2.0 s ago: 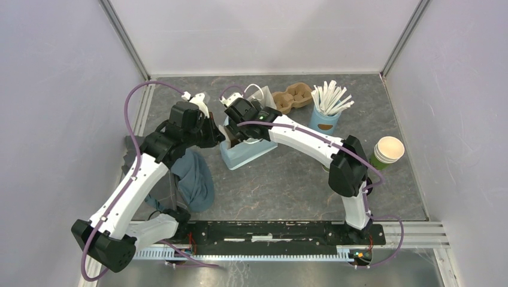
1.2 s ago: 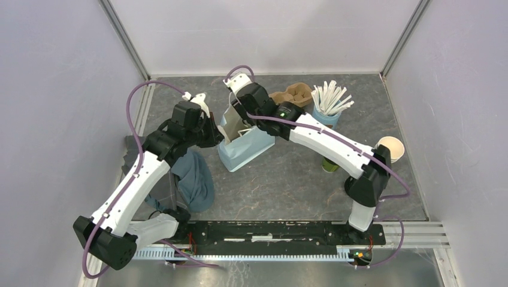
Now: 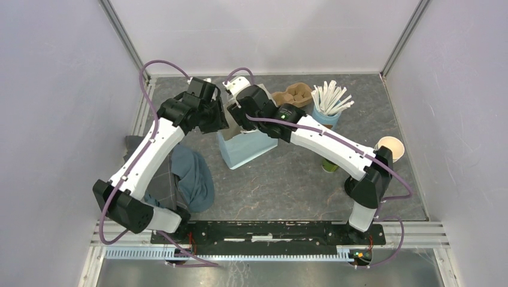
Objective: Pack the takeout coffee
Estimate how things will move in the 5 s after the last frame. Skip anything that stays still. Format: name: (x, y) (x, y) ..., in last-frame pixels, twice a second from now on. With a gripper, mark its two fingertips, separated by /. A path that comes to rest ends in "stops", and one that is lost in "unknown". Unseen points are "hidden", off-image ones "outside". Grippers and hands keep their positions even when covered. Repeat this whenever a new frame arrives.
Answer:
robot's left gripper: (218, 129)/(227, 126) (218, 115)/(218, 115) (216, 119)/(216, 119) (217, 123)/(217, 123) stops
robot's right gripper: (243, 120)/(255, 110) (249, 115)/(265, 98) (255, 145)/(260, 130) (236, 155)/(241, 141) (236, 143)/(251, 130) (241, 142)/(263, 132) (250, 143)/(273, 135) (250, 134)/(273, 128) (252, 133)/(271, 127) (252, 133)/(271, 126) (256, 127)/(277, 119)

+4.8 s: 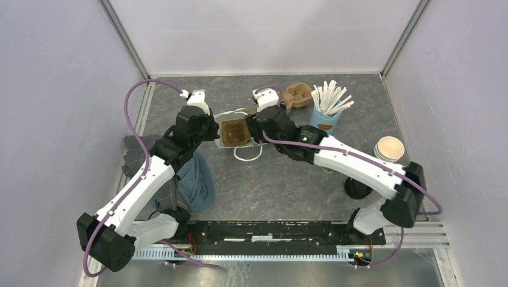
light blue paper bag: (245, 128) (245, 127) (243, 129) (242, 129) (240, 132) (237, 132) (245, 127) (243, 122) (245, 115) stops
green coffee cup with black lid: hidden (260, 122) (264, 121) (232, 138) (229, 137) (230, 133) (239, 130) (257, 140) (271, 163) (274, 178) hidden
robot's left gripper: (217, 125)/(217, 125) (217, 125)/(217, 125) (216, 124)/(216, 124) (217, 124)/(217, 124) (214, 124)/(214, 124) (209, 125)/(209, 125) (216, 122)/(216, 122) (213, 117)/(213, 117) (207, 115)/(224, 113) (201, 119)/(223, 116) (185, 121)/(208, 116)
robot's right gripper: (254, 129)/(274, 121) (257, 125)/(277, 115) (265, 129)/(283, 114) (235, 146)/(247, 123) (238, 140)/(248, 115) (248, 141)/(254, 118) (254, 146)/(267, 124) (273, 156)/(289, 135) (287, 178)/(298, 156) (289, 188)/(297, 167) (279, 189)/(286, 168)

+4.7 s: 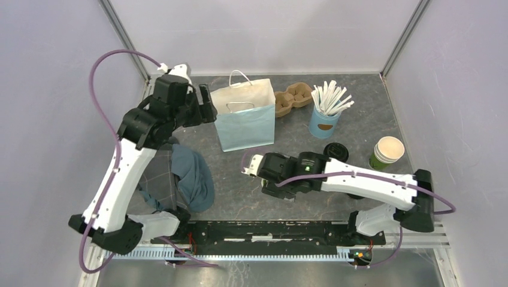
green coffee cup with black lid: hidden hidden (276, 183) (272, 181) (264, 177) (270, 178) (277, 179) (280, 179) (281, 180) (288, 181) (289, 183)
robot's left gripper: (193, 115)/(215, 111) (185, 123)/(208, 120) (188, 124)/(211, 123) (191, 128)/(213, 128) (187, 132)/(209, 130) (187, 144)/(207, 140) (229, 162)/(237, 160) (238, 179)/(242, 177) (249, 184)/(252, 182) (255, 182)/(257, 180) (249, 184)/(254, 180)
robot's right gripper: (287, 190)/(294, 169) (281, 192)/(287, 172) (273, 191)/(279, 171) (269, 190)/(275, 170) (260, 184)/(266, 164) (266, 186)/(272, 166) (275, 185)/(281, 165) (279, 187)/(285, 167) (278, 189)/(284, 168) stops

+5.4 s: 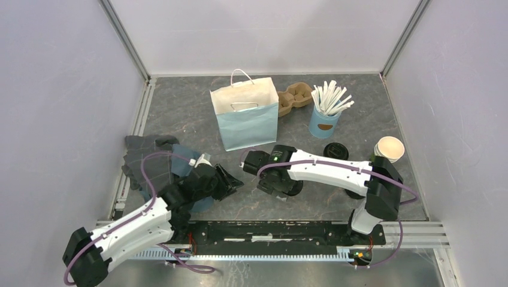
green coffee cup with black lid: (291, 185) (289, 184) (283, 178) (284, 178) (285, 178) (287, 178) (283, 178) (277, 177) (286, 184) (285, 181) (284, 180)
robot's left gripper: (235, 189)/(242, 183) (234, 185)/(242, 179) (247, 179)/(250, 175) (263, 173)/(264, 170) (264, 177)/(266, 175) (265, 178)/(266, 175) (263, 180)/(264, 177) (264, 183)/(265, 181) (266, 180)/(268, 177) (258, 179)/(263, 174) (256, 161)/(268, 154)
robot's right gripper: (287, 194)/(296, 175) (284, 193)/(294, 174) (279, 186)/(288, 167) (280, 187)/(289, 167) (282, 189)/(290, 169) (282, 188)/(290, 168) (281, 188)/(288, 168) (260, 177)/(270, 158) (273, 184)/(284, 166) (270, 179)/(283, 160) (277, 167)/(294, 155)

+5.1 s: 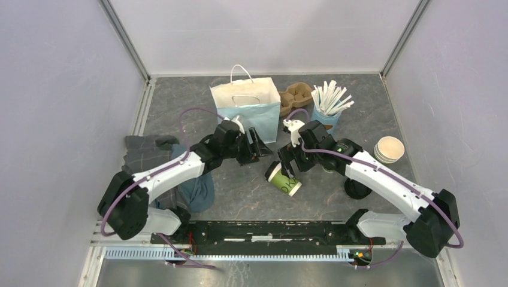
green coffee cup with black lid: (283, 179) (281, 182) (280, 184) (279, 184) (277, 183) (273, 181) (271, 178) (269, 176) (269, 176) (272, 177) (274, 175)
robot's left gripper: (260, 159)/(272, 153) (266, 170)/(278, 167) (269, 171)/(275, 170) (271, 171)/(278, 170) (262, 174)/(273, 173) (256, 182)/(270, 177) (258, 182)/(267, 179) (260, 167)/(270, 164) (268, 167)/(277, 164) (274, 174)/(284, 171) (273, 170)/(287, 168)
robot's right gripper: (282, 173)/(299, 161) (291, 193)/(307, 187) (289, 195)/(298, 193) (288, 196)/(297, 193) (287, 191)/(295, 186) (282, 186)/(294, 178) (280, 185)/(288, 181) (272, 189)/(279, 187) (273, 192)/(282, 190) (281, 192)/(292, 188) (288, 180)/(302, 174)

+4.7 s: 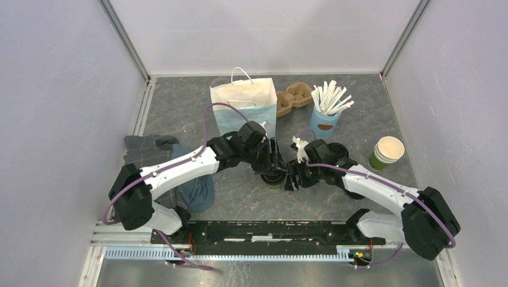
robot's left gripper: (275, 172)/(287, 169) (265, 167)/(277, 163) (261, 173)/(270, 168) (262, 175)/(268, 172) (264, 174)/(269, 172) (265, 174)/(269, 172) (263, 175)/(268, 173) (261, 173)/(273, 169) (258, 169)/(263, 167) (260, 170)/(267, 167) (264, 169)/(268, 168)
robot's right gripper: (285, 189)/(297, 183) (289, 169)/(300, 164) (280, 165)/(286, 165) (282, 172)/(286, 171) (279, 166)/(286, 165) (276, 164)/(282, 165) (274, 167)/(279, 166) (276, 164)/(287, 162) (281, 167)/(292, 164) (281, 171)/(289, 169) (281, 173)/(288, 172)

